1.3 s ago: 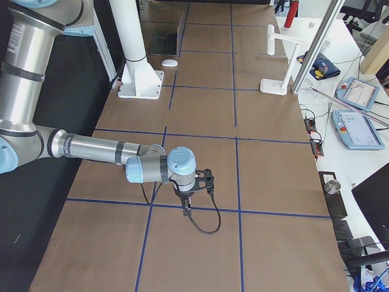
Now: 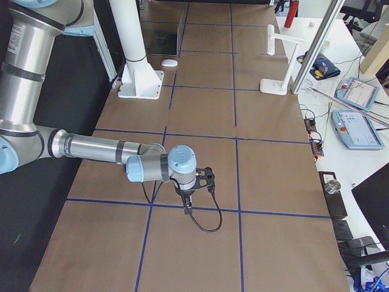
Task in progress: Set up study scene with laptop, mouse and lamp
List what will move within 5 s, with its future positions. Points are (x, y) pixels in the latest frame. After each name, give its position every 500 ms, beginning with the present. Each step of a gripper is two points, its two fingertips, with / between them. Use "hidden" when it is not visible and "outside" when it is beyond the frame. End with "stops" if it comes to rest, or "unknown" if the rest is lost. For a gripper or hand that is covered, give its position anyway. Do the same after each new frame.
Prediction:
grey open laptop: (170, 38) (170, 38) (170, 38) (170, 38) (170, 38) (170, 38) (170, 38) (170, 38) (170, 39) (170, 40) (178, 42)
robot's left gripper: outside outside outside/(200, 2) (198, 9)/(188, 9) (195, 13)/(183, 11) (190, 17)/(179, 15) (187, 21)/(176, 18) (186, 25)/(177, 22) (183, 27)/(182, 27) (183, 26)/(182, 26) (189, 24)/(189, 24)

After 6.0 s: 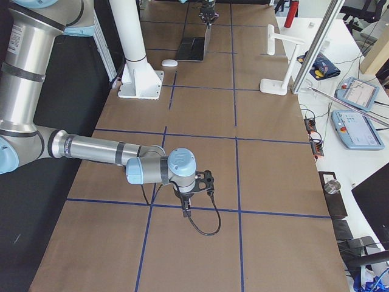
grey open laptop: (196, 45) (206, 54) (217, 62) (227, 71) (229, 73) (231, 75) stops
robot's left gripper: (207, 30)/(207, 30) (216, 32)/(216, 32) (227, 39)/(226, 39) (240, 50)/(239, 50) (245, 58)/(244, 58) (250, 61)/(246, 61) (253, 56)/(247, 57) (249, 46)/(241, 47) (240, 29)/(230, 30) (236, 13)/(224, 16) (225, 2)/(217, 7)
robot's right gripper: (184, 192)/(187, 213) (185, 192)/(187, 213) (185, 192)/(187, 213) (185, 193)/(187, 213) (185, 193)/(187, 213) (185, 193)/(187, 214) (185, 193)/(187, 214) (186, 192)/(189, 213) (190, 188)/(193, 208) (192, 184)/(195, 204) (195, 166)/(196, 186)

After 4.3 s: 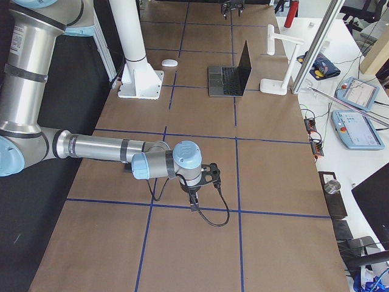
black mouse pad: (143, 161) (143, 161) (143, 161) (143, 161) (143, 161) (143, 161) (143, 161) (143, 162) (145, 158) (155, 148) (164, 137)
robot's left gripper: (236, 18)/(226, 21) (229, 5)/(221, 10) outside/(213, 3) outside/(210, 2) stops
robot's right gripper: (191, 186)/(195, 207) (195, 172)/(197, 193) (190, 154)/(190, 173) (175, 148)/(172, 165) (165, 153)/(162, 169) (156, 161)/(153, 176) (154, 166)/(151, 179) (153, 167)/(152, 175) (152, 168)/(152, 168) (163, 152)/(163, 153) (179, 138)/(179, 138)

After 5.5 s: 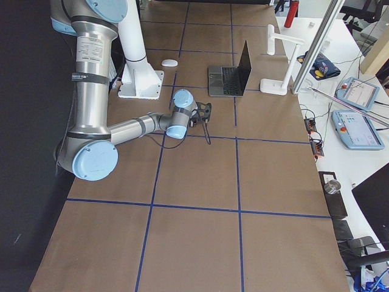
black mouse pad: (183, 119) (196, 117) (209, 114) (222, 112) (223, 115) stops
robot's left gripper: outside/(210, 1) outside/(210, 1) outside/(210, 1) outside/(210, 1) outside outside (214, 6)/(210, 11) (209, 21)/(206, 26) (195, 35)/(193, 42) (178, 48)/(176, 55) (172, 56)/(170, 62)
robot's right gripper: (198, 119)/(198, 120) (213, 107)/(213, 107) (227, 113)/(227, 113) (231, 116)/(231, 116) (230, 109)/(230, 119) (227, 116)/(227, 129) (217, 134)/(220, 147) (207, 157)/(214, 173) (190, 183)/(198, 202) (184, 190)/(192, 210) (184, 192)/(192, 211)

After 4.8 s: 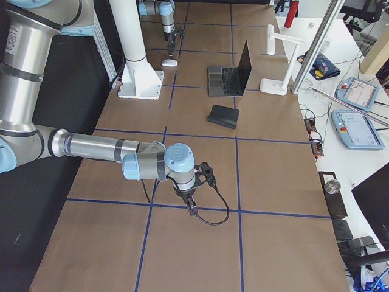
white computer mouse: (170, 63) (170, 63) (170, 63) (170, 62) (170, 61) (175, 58) (183, 59) (194, 68) (206, 81) (215, 94) (224, 108)
robot's left gripper: (173, 53)/(171, 60) (170, 58)/(169, 65) (170, 59)/(169, 66) (170, 62)/(169, 67) (170, 61)/(169, 66) (174, 58)/(173, 62) (183, 57)/(183, 62) (195, 66)/(195, 72) (207, 82)/(207, 88) (217, 99)/(219, 106) (223, 106)/(226, 112)
robot's right gripper: (184, 192)/(192, 211) (184, 192)/(192, 212) (183, 192)/(191, 212) (183, 192)/(191, 212) (183, 192)/(191, 212) (183, 192)/(191, 212) (179, 195)/(186, 216) (179, 197)/(183, 218) (183, 195)/(187, 216) stops

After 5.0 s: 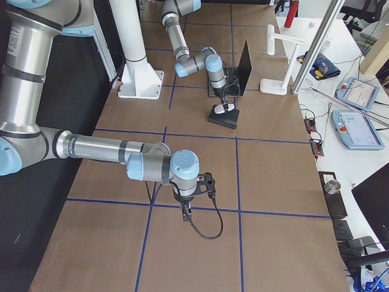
robot's left gripper: (223, 106)/(226, 112) (219, 106)/(222, 116) (216, 100)/(218, 110) (214, 77)/(213, 86) (217, 55)/(210, 62) (219, 30)/(212, 35) (215, 6)/(210, 11) outside/(208, 1) outside outside outside

